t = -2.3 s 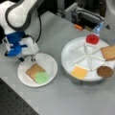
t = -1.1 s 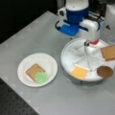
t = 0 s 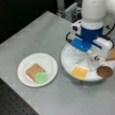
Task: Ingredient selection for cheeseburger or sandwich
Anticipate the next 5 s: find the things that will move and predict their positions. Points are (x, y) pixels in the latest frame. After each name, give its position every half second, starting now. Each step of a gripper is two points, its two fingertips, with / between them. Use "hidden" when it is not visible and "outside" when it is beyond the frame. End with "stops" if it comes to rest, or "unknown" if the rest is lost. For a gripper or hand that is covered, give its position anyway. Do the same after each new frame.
bread slice: (110, 53) (110, 53) (110, 53) (110, 53) (110, 53) (109, 48) hidden hidden hidden hidden hidden
brown burger patty: (105, 72) (105, 72) (105, 72) (105, 72) (105, 72) (109, 69) (112, 59) (110, 53) (107, 47) stops
yellow cheese slice: (79, 73) (79, 73) (79, 73) (80, 73) (80, 73) (86, 75) (98, 74) (104, 70) (110, 65) stops
gripper: (82, 51)/(95, 59) (83, 49)/(96, 57) (84, 49)/(96, 57) (83, 52)/(95, 60) (83, 53)/(94, 61) (82, 54)/(96, 60) (81, 56)/(96, 56) (81, 61)/(94, 55) (81, 62)/(93, 55) (82, 62)/(94, 54) (87, 58)/(101, 51)

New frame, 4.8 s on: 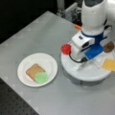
gripper: (84, 59)/(98, 52) (88, 56)/(103, 49) (83, 38)/(102, 37) (80, 30)/(98, 33) (74, 29)/(91, 33) (67, 31)/(81, 35) (63, 37)/(75, 39) (61, 41)/(69, 41) (62, 43)/(70, 43) (62, 45)/(70, 44) (61, 46)/(70, 46)

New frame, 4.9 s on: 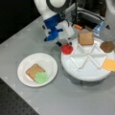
red tomato slice: (67, 49) (67, 49) (67, 49) (67, 49) (68, 49) (67, 39) (60, 37) (45, 45) (30, 59) (28, 67) (31, 69)
gripper: (61, 46)/(70, 45) (62, 47)/(70, 46) (63, 49)/(71, 48) (65, 48)/(67, 48) (67, 48)/(67, 48) (66, 38)/(66, 38) (60, 36)/(60, 36) (44, 43)/(44, 43) (28, 59)/(28, 59) (27, 66)/(28, 66) (30, 69)/(30, 69)

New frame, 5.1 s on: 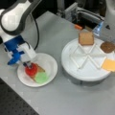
red tomato slice: (31, 69) (32, 69) (32, 69) (32, 69) (32, 69) (34, 70) (35, 72) (36, 73) stops
gripper: (30, 69)/(30, 69) (30, 68)/(31, 68) (30, 68)/(31, 68) (30, 68)/(31, 68) (30, 68)/(31, 68) (28, 68)/(34, 68) (27, 64)/(35, 63) (33, 51)/(41, 52) (51, 41)/(61, 47) (67, 38)/(79, 44) (77, 40)/(91, 46)

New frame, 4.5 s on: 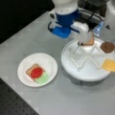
gripper: (67, 38)/(79, 44) (77, 40)/(91, 46) (81, 44)/(96, 51) (80, 46)/(94, 52) (78, 51)/(92, 57) (79, 54)/(93, 60) (83, 53)/(97, 59) (85, 51)/(99, 57) (84, 52)/(99, 58) (81, 53)/(95, 59) (79, 54)/(93, 60)

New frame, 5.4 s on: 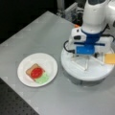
yellow cheese slice: (111, 59) (109, 50) (108, 48) stops
gripper: (79, 56)/(95, 57) (80, 57)/(94, 53) (80, 58)/(94, 53) (85, 48)/(100, 43) (86, 33)/(104, 33) (76, 24)/(92, 28) (67, 22)/(79, 26) (61, 33)/(72, 33) (61, 41)/(71, 40) (60, 48)/(69, 45) (60, 49)/(70, 45)

